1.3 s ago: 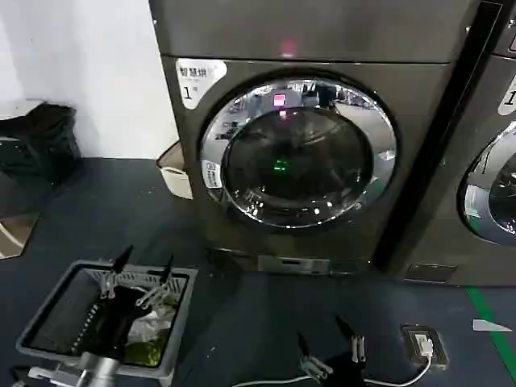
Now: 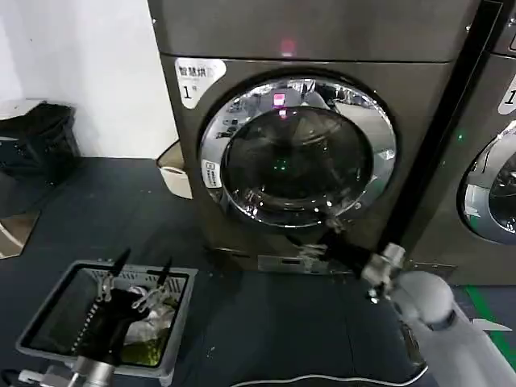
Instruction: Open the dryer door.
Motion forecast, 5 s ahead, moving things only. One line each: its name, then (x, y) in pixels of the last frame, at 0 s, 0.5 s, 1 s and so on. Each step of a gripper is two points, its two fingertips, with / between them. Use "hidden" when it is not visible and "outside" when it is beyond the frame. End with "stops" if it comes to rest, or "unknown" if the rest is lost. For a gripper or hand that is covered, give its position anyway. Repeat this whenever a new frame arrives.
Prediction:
round chrome-rimmed glass dryer door: (298, 153) (298, 153) (298, 153) (298, 155) (298, 166) (298, 177) (308, 194) (326, 212) (352, 228) (379, 244) (439, 248)
left gripper: (129, 248)/(171, 257) (128, 250)/(169, 259) (127, 252)/(168, 261) (124, 250)/(165, 259) (117, 235)/(154, 243) (110, 221)/(143, 227) (128, 199)/(154, 206) (196, 200)/(216, 216) (259, 215)/(279, 239) (318, 232)/(339, 264) (360, 241)/(381, 277)
right gripper: (286, 235)/(316, 211) (258, 222)/(284, 199) (230, 208)/(252, 186) (208, 203)/(226, 180) (211, 230)/(226, 199) (214, 257)/(225, 218) (240, 304)/(250, 256) (287, 334)/(293, 280) outside outside outside

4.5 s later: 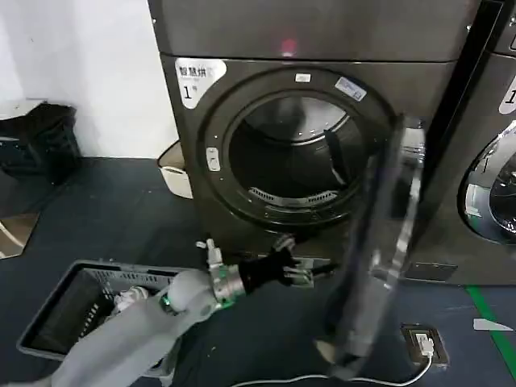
round chrome-rimmed glass dryer door: (379, 244) (439, 248) (454, 244) (481, 230) (483, 214) (484, 201) (485, 203) stops
left gripper: (318, 232)/(339, 264) (360, 241)/(381, 277) (413, 241)/(436, 279) (443, 228)/(469, 263) (422, 217)/(447, 248) (399, 207)/(423, 236) (369, 205)/(391, 237) (338, 202)/(360, 238) (266, 228)/(287, 265) (200, 267)/(206, 305) (143, 286)/(140, 331)

